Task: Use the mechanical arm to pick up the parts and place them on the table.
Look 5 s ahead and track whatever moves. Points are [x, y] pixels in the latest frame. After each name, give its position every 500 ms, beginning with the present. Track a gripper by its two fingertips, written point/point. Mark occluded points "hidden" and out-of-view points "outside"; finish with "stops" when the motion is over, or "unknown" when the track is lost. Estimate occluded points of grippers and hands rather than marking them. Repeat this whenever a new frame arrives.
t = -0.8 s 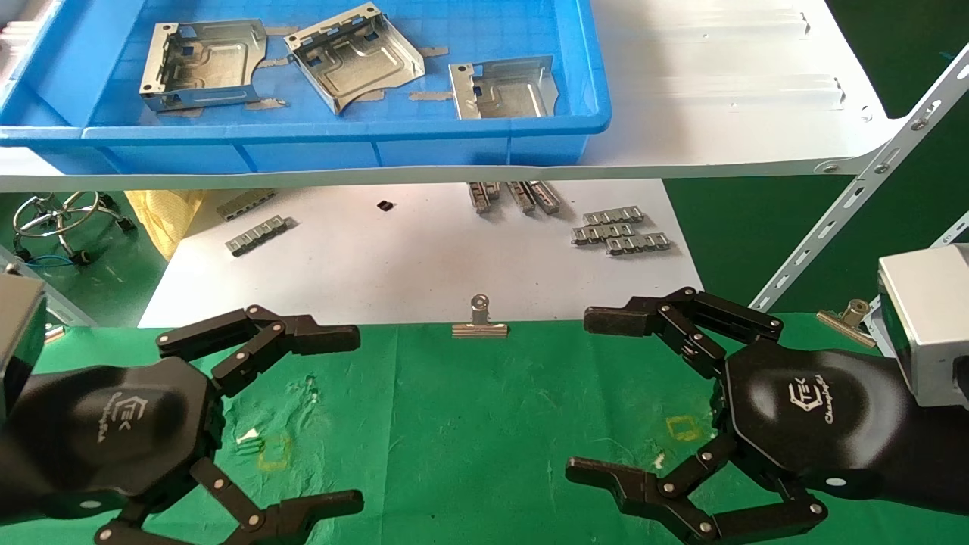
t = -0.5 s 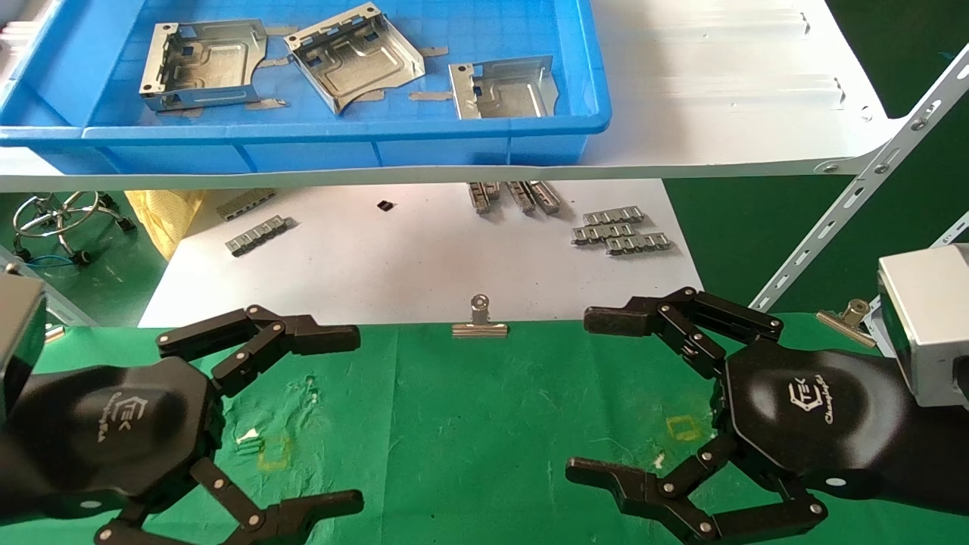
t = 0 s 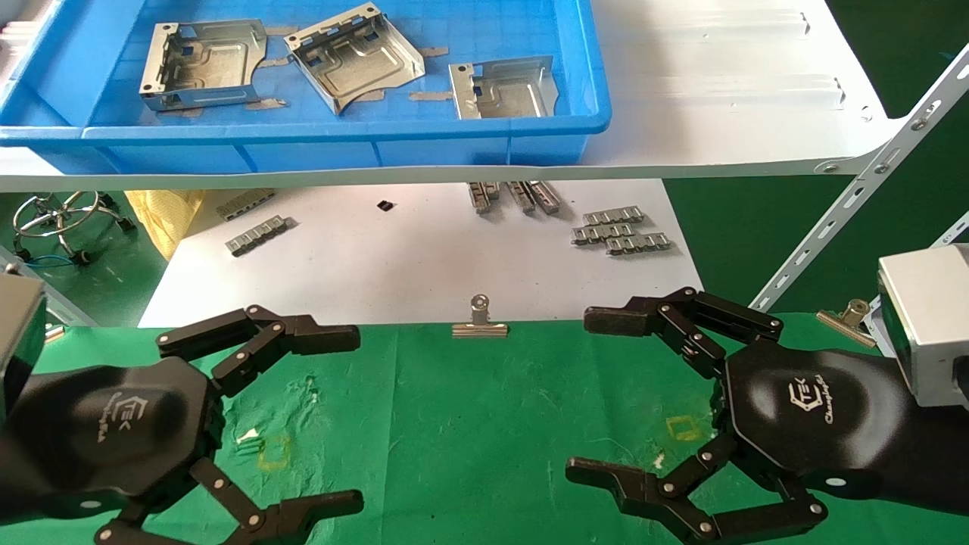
robot's left gripper: [356, 485]/[355, 351] [356, 485]/[355, 351] [356, 485]/[355, 351] [356, 485]/[355, 351] [356, 485]/[355, 351] [361, 392]/[350, 273] [380, 82]/[339, 13] [379, 50]/outside [367, 45]/outside [355, 41]/[318, 8] [336, 15]/[320, 2]
robot's right gripper: [625, 450]/[628, 334] [625, 450]/[628, 334] [623, 446]/[626, 336] [611, 426]/[615, 348] [602, 399]/[604, 368] [602, 387]/[602, 380] [602, 386]/[602, 380] [602, 386]/[602, 380] [602, 397]/[604, 370] [610, 424]/[613, 350] [621, 445]/[625, 337]

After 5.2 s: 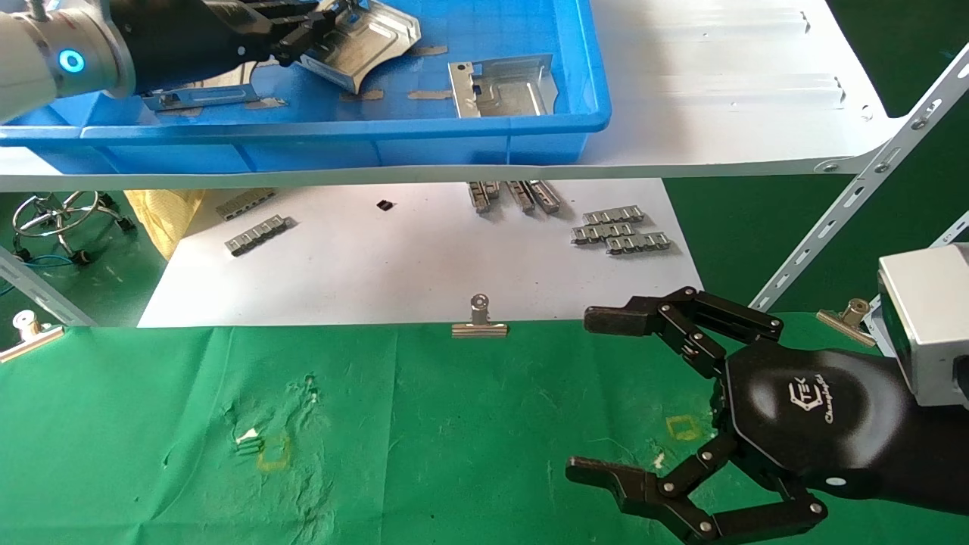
stamped metal bracket: [357, 38] [375, 12] [350, 169] [299, 353] [268, 442] [272, 452] [282, 442] stops
robot's left gripper: outside outside [341, 95]/[337, 81] [308, 325]/[308, 312] [289, 401]/[291, 391] [293, 406]/[295, 395] [302, 365]/[294, 340] [301, 358]/[282, 314] [313, 358]/[291, 297] [327, 359]/[307, 288] [340, 385]/[326, 296]

